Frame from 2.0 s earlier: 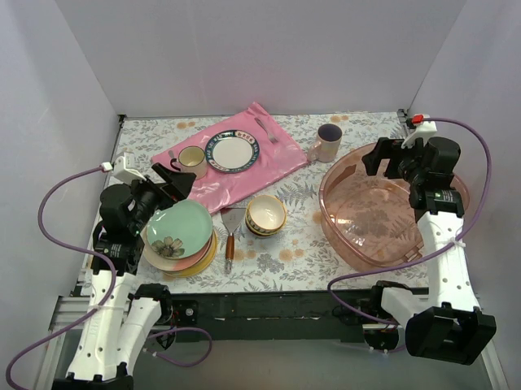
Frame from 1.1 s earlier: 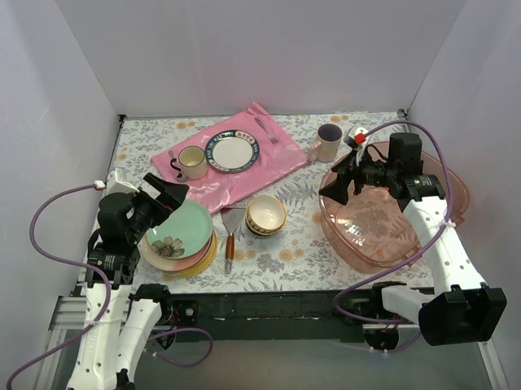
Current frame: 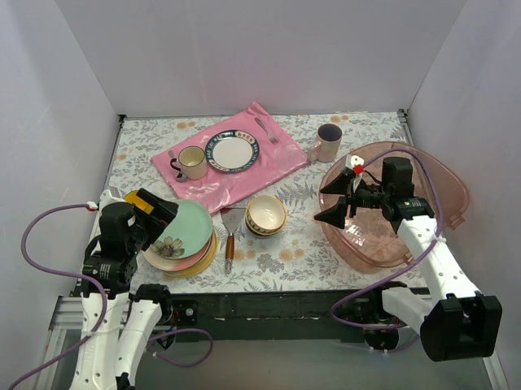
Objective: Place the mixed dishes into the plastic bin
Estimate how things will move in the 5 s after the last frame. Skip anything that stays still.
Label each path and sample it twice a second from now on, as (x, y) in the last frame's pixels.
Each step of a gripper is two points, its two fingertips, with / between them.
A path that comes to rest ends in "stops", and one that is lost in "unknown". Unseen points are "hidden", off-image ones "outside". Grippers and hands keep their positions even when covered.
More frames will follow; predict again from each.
green flower plate: (179, 229) (179, 229) (179, 229) (179, 229) (179, 229) (180, 224) (179, 222) (178, 218) (180, 211) (182, 205) (185, 199)
robot's left gripper: (156, 227)/(175, 204) (156, 239)/(174, 216) (152, 257)/(165, 227) (157, 264)/(166, 239) (162, 256)/(166, 242) (163, 249)/(164, 246) (161, 240)/(162, 238) (160, 238)/(160, 236) (160, 230)/(161, 228) (161, 225)/(162, 223) (164, 219)/(164, 218)

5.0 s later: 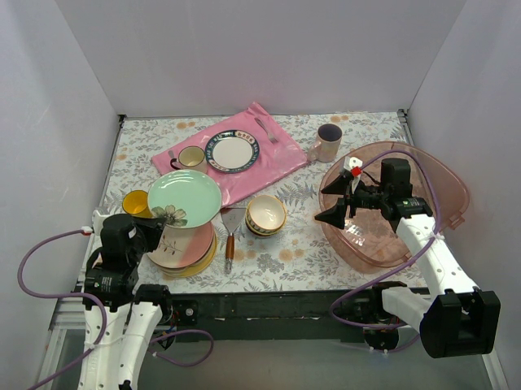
green flower plate: (185, 199) (191, 192) (197, 186) (207, 183) (216, 180) (222, 180) (226, 177) (240, 181) (272, 181) (317, 168) (347, 164)
robot's left gripper: (164, 219)/(164, 218) (167, 213)/(168, 211) (172, 205)/(173, 204) (181, 201)/(181, 200) (188, 198)/(188, 197) (194, 197)/(194, 196) (198, 194)/(198, 193) (216, 197)/(217, 196) (221, 197)/(228, 188) (197, 182)/(217, 179) (181, 199)/(207, 196)
robot's right gripper: (314, 215)/(321, 191) (314, 215)/(321, 192) (314, 216)/(320, 193) (315, 209)/(320, 186) (314, 203)/(318, 183) (311, 195)/(314, 181) (278, 185)/(285, 178) (265, 180)/(272, 178) (284, 175)/(284, 175) (337, 161)/(337, 161) (367, 162)/(367, 162)

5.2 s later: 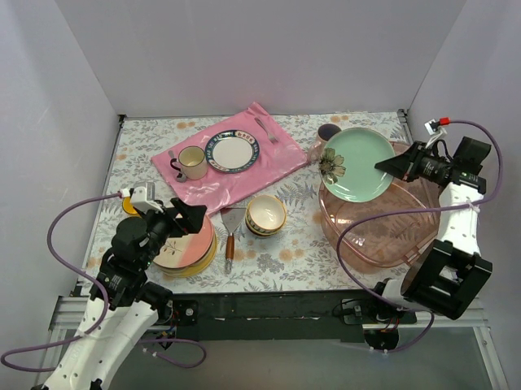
green flower plate: (357, 164) (367, 168) (370, 174) (369, 180) (367, 186) (362, 197) (357, 208) (354, 215) stops
robot's right gripper: (377, 163)/(377, 163) (387, 167)/(388, 167) (390, 173)/(390, 174) (389, 178)/(390, 178) (387, 182)/(388, 182) (383, 187)/(383, 187) (375, 202)/(375, 202) (365, 208)/(371, 208) (364, 210)/(376, 210) (367, 208)/(385, 205) (373, 198)/(395, 190)

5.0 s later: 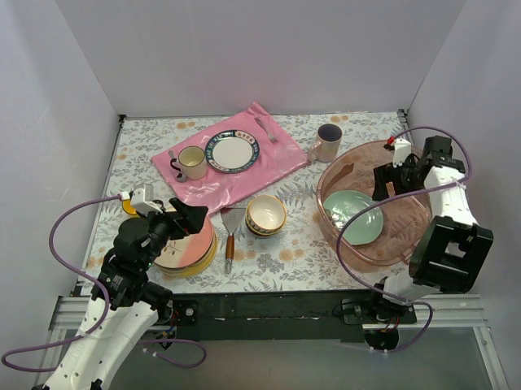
robot's left gripper: (182, 212)/(206, 206) (193, 219)/(214, 209) (201, 225)/(220, 212) (201, 232)/(221, 217) (195, 245)/(215, 227) (197, 237)/(222, 220) (195, 240)/(223, 228) (198, 240)/(227, 232) (203, 236)/(219, 233) (203, 238)/(213, 238) (202, 238)/(210, 238)
robot's right gripper: (373, 198)/(395, 189) (354, 187)/(374, 170) (327, 199)/(341, 179) (320, 210)/(329, 188) (319, 216)/(326, 193) stops

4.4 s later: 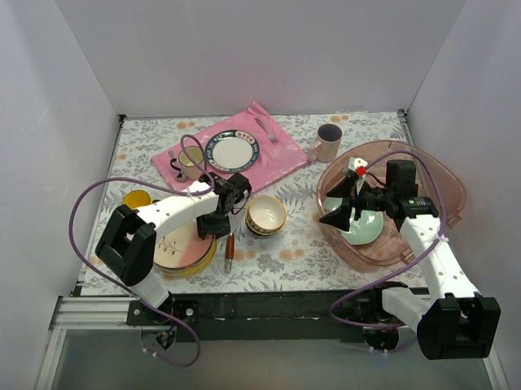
pink and cream plate: (179, 238) (177, 238) (172, 238) (168, 239) (165, 239) (165, 238) (171, 234) (176, 228) (183, 220) (185, 217) (183, 212)
robot's left gripper: (203, 238)/(214, 237) (203, 238)/(210, 238) (194, 242)/(203, 243) (190, 241)/(200, 242) (187, 239)/(190, 240) (196, 230)/(200, 231) (197, 222)/(200, 222) (201, 213)/(204, 213) (205, 204)/(208, 204) (201, 200)/(204, 199) (196, 194)/(199, 193)
robot's right gripper: (319, 218)/(326, 195) (319, 218)/(326, 195) (319, 218)/(326, 195) (319, 218)/(326, 195) (319, 218)/(326, 195) (319, 218)/(326, 195) (319, 218)/(326, 195) (314, 223)/(318, 200) (288, 241)/(284, 219) (237, 235)/(240, 220) (209, 229)/(220, 220)

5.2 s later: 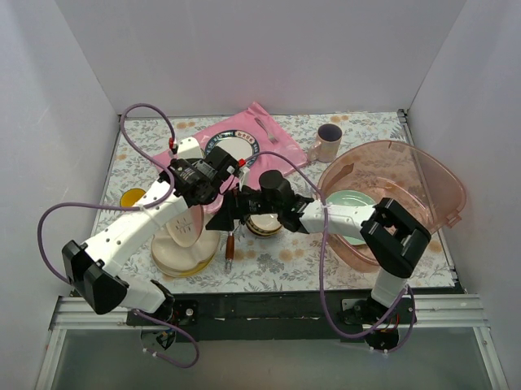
pink and cream plate: (182, 210) (181, 209) (181, 211) (185, 226) (186, 230) (193, 213) (231, 173) (270, 154) (277, 157) (273, 167) (271, 177)
robot's left gripper: (194, 193)/(197, 191) (188, 191)/(191, 189) (187, 190)/(190, 188) (188, 183)/(189, 182) (191, 179)/(192, 177) (173, 172)/(196, 150) (176, 173)/(199, 155) (209, 169)/(224, 155) (233, 166)/(235, 158) (240, 171)/(240, 170) (238, 179)/(239, 177)
robot's right gripper: (205, 226)/(216, 217) (193, 221)/(204, 213) (187, 216)/(196, 212) (194, 214)/(196, 213) (199, 208)/(202, 208) (206, 197)/(208, 198) (252, 148)/(252, 150) (303, 132)/(302, 135) (306, 139)/(305, 142) (296, 147)/(296, 149) (289, 154)/(291, 155)

